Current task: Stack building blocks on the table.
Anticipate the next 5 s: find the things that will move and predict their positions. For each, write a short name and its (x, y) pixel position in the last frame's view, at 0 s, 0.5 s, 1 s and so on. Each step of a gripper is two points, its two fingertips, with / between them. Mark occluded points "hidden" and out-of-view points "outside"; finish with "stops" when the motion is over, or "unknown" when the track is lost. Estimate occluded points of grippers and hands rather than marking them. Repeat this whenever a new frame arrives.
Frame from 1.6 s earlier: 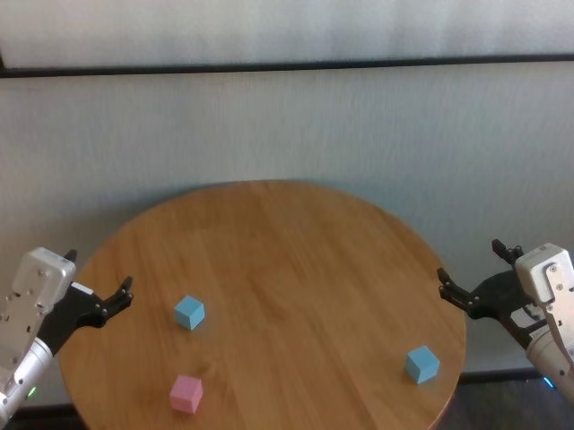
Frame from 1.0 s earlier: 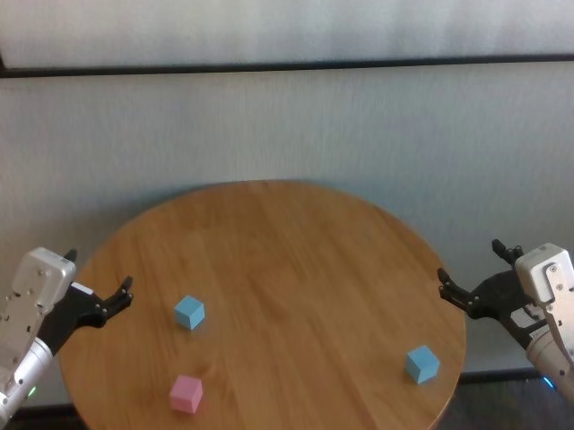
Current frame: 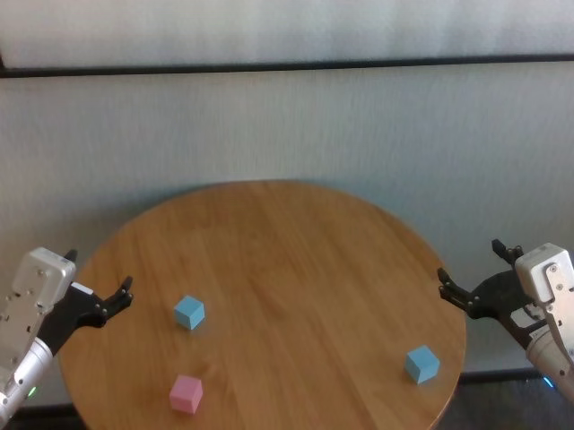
robot's left gripper: (74, 245)/(126, 271) (74, 245)/(126, 271) (74, 245)/(126, 271) (64, 240)/(117, 265) (54, 230)/(107, 254) (86, 265)/(134, 293) (117, 313)/(159, 343) (142, 340)/(183, 370) (161, 348)/(204, 378) (166, 358)/(210, 387) (156, 362)/(202, 389)

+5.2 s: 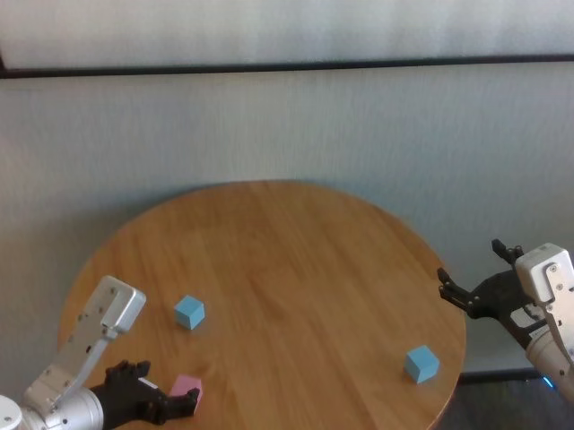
pink cube: (186, 394) (186, 394) (186, 394) (186, 394) (182, 392) (179, 389) (176, 387) (172, 384) (168, 380) (195, 375) (230, 369)
robot's left gripper: (154, 360)/(199, 386) (158, 357)/(203, 383) (163, 359)/(206, 386) (163, 360)/(205, 387) (156, 363)/(199, 389) (149, 365)/(191, 391) (149, 366)/(190, 390) (154, 369)/(186, 388) (164, 373)/(184, 385) (199, 369)/(215, 382) (243, 357)/(257, 371)

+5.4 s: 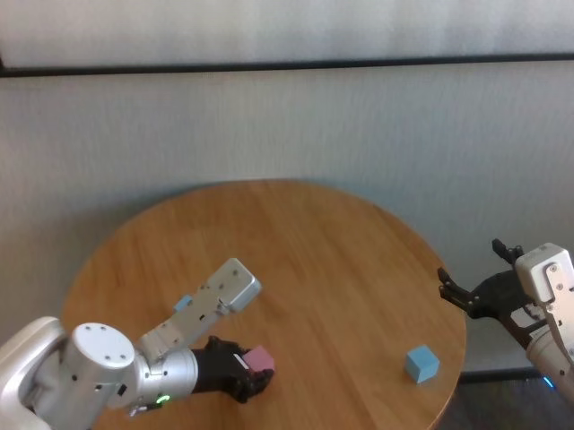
pink cube: (258, 364) (279, 362) (277, 363) (277, 370) stops
robot's left gripper: (263, 352)/(276, 367) (277, 351)/(291, 366) (277, 349)/(293, 367) (275, 343)/(301, 373) (266, 309)/(300, 344) (205, 240)/(250, 268) (151, 231)/(201, 252) (138, 240)/(188, 259) (142, 239)/(192, 259) stops
robot's right gripper: (442, 270)/(491, 245) (442, 270)/(491, 245) (442, 270)/(491, 245) (442, 270)/(491, 245) (442, 270)/(491, 245) (442, 270)/(491, 245) (442, 270)/(491, 245) (441, 272)/(490, 248) (434, 304)/(482, 283) (412, 345)/(460, 327) (401, 357)/(448, 338)

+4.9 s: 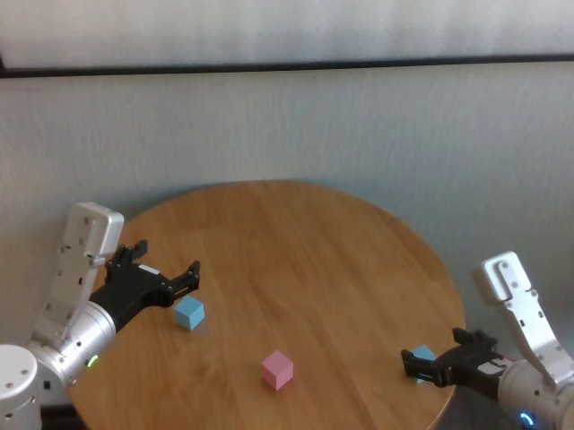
light blue cube: (422, 364) (422, 364) (422, 364) (422, 364) (422, 364) (422, 364) (423, 363) (424, 363) (421, 360) (390, 340) (344, 327)
robot's right gripper: (403, 356)/(450, 337) (396, 358)/(442, 339) (395, 358)/(440, 340) (396, 362)/(441, 344) (395, 363)/(439, 345) (394, 363)/(438, 345) (398, 361)/(433, 346) (405, 358)/(427, 349) (403, 353)/(419, 345) (370, 335)/(386, 325) (322, 327)/(337, 315)

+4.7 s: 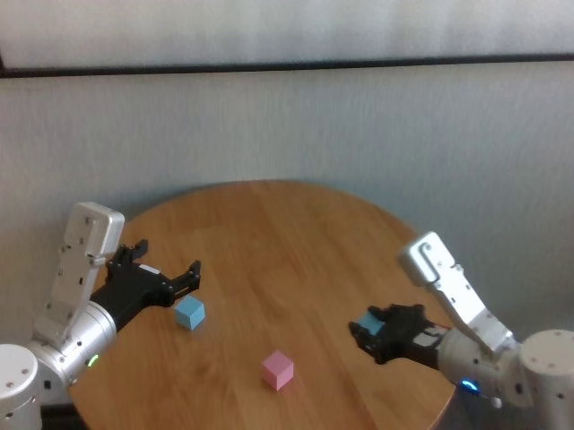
light blue cube: (371, 329) (326, 326) (301, 336) (286, 353) (280, 347) (282, 347) (281, 349) (277, 352) stops
robot's right gripper: (351, 330)/(366, 319) (307, 328)/(321, 315) (282, 339)/(295, 326) (267, 354)/(281, 340) (262, 352)/(275, 338) (262, 349)/(276, 336) (263, 355)/(277, 342) (260, 357)/(273, 344) (258, 354)/(272, 341) (257, 353)/(272, 339) (253, 357)/(276, 335)

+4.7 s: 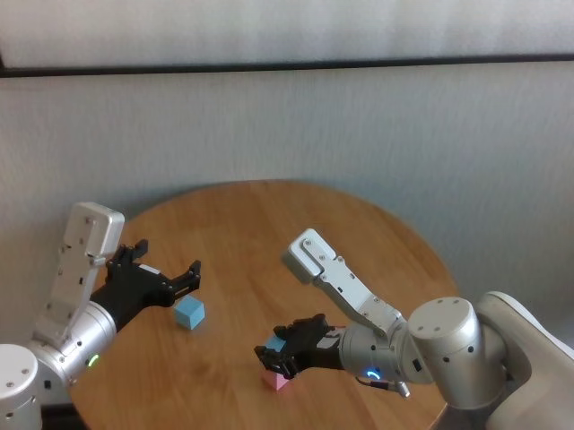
robot's left gripper: (145, 238)/(194, 259) (145, 238)/(194, 259) (145, 238)/(194, 259) (145, 238)/(194, 259) (152, 242)/(201, 264) (169, 263)/(215, 285) (171, 279)/(216, 302) (168, 288)/(211, 311) (162, 291)/(204, 314) stops
robot's right gripper: (256, 354)/(273, 338) (249, 357)/(278, 330) (248, 323)/(286, 291) (290, 255)/(334, 224) (325, 228)/(371, 197) (324, 229)/(370, 199) stops

